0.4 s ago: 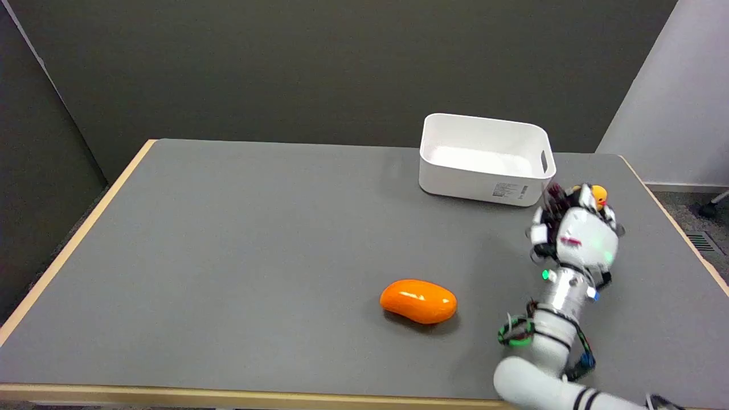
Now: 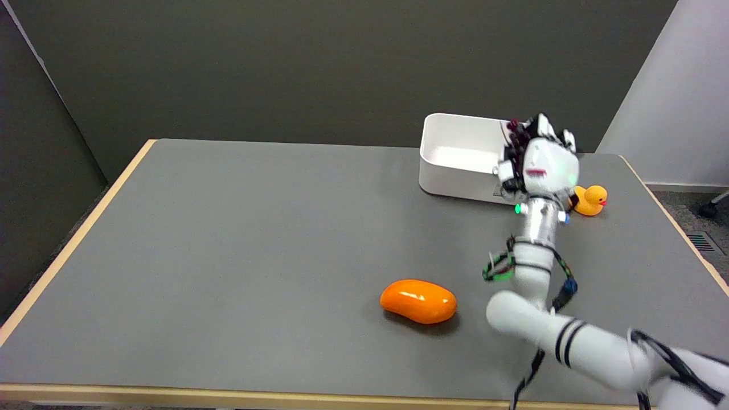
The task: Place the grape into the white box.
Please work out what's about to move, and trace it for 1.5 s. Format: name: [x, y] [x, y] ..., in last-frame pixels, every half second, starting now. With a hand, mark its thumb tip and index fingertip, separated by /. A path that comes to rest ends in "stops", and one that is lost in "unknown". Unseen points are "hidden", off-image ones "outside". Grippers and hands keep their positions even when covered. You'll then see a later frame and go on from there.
purple grape bunch: [522, 139] [518, 122] [518, 132] [510, 156]
white robot hand: [502, 163]/[532, 123] [503, 138]/[527, 105] [493, 142]/[538, 100] [508, 116]/[561, 80]

